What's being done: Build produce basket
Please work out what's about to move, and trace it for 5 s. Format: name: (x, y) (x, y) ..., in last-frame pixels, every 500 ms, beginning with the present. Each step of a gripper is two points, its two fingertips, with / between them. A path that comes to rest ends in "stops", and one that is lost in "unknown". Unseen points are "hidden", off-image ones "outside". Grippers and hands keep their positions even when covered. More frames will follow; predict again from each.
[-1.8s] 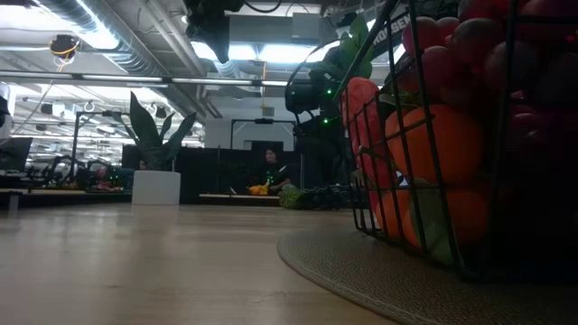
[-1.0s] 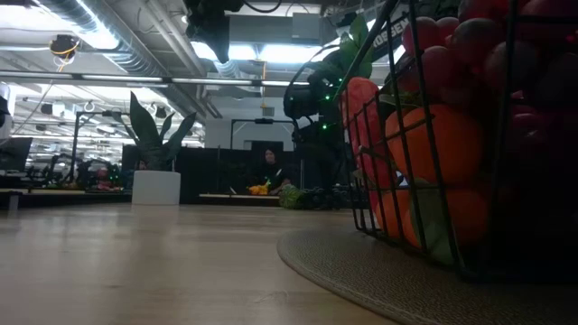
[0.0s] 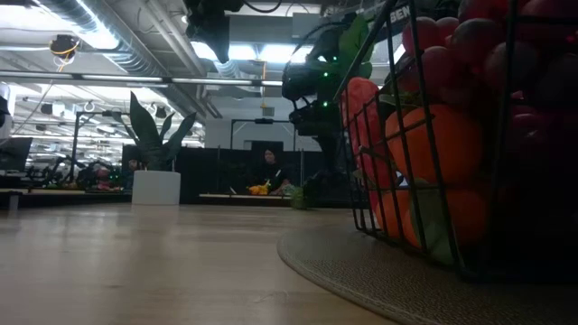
green asparagus bunch: (329, 194) (339, 165) (346, 95) (400, 27) hidden hidden hidden hidden hidden hidden hidden
robot's left gripper: (228, 61)/(230, 60) (228, 61)/(230, 60) (228, 61)/(230, 60) (234, 45)/(235, 44) (247, 0)/outside outside outside outside outside outside outside
robot's right gripper: (331, 169)/(331, 169) (335, 130)/(335, 130) (339, 75)/(339, 75) (405, 7)/(405, 7) outside outside outside outside outside outside outside

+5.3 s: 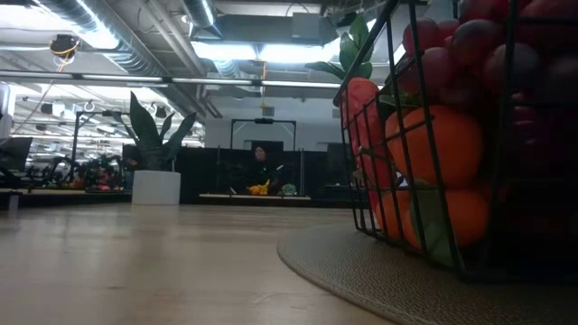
robot's left gripper: outside outside outside outside (114, 9)/(114, 9) (124, 67)/(124, 67) (120, 62)/(120, 62) stops
robot's right gripper: outside outside outside outside (489, 13)/(489, 13) (474, 66)/(474, 66) stops

